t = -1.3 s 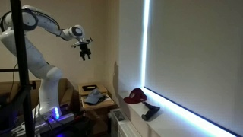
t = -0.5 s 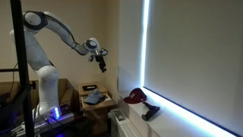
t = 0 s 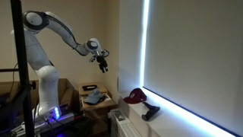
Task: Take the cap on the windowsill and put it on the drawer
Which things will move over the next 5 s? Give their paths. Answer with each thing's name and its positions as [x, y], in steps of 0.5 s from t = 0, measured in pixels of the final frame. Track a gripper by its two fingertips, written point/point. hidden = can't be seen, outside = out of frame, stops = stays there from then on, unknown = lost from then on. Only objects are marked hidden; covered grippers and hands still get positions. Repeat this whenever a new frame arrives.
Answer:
dark red baseball cap: [136, 96] [136, 96] [136, 96] [136, 96] [136, 96] [136, 96] [136, 96] [136, 97] [137, 97] [136, 92] [126, 86]
gripper: [108, 71]/[104, 73] [118, 79]/[114, 79] [122, 80]/[120, 79] [123, 86]/[120, 85] [130, 87]/[129, 85] [132, 87]/[130, 85] [136, 92]/[134, 90] [136, 93]/[135, 92] [137, 92]/[137, 92] [138, 88]/[138, 88] [131, 75]/[131, 75]

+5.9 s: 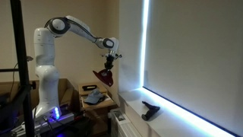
dark red baseball cap: [104, 77] [101, 78] [98, 80] [97, 82] [97, 84] [97, 86] [96, 89] [94, 92] [95, 95] stops
gripper: [107, 73]/[107, 73] [106, 75]/[105, 75] [99, 76]/[98, 76] [98, 77]/[98, 77] [96, 79]/[96, 79] [97, 81]/[97, 81] [95, 85]/[94, 85] [93, 88]/[93, 88] [93, 89]/[91, 90] [95, 86]/[91, 86] [96, 74]/[90, 75]

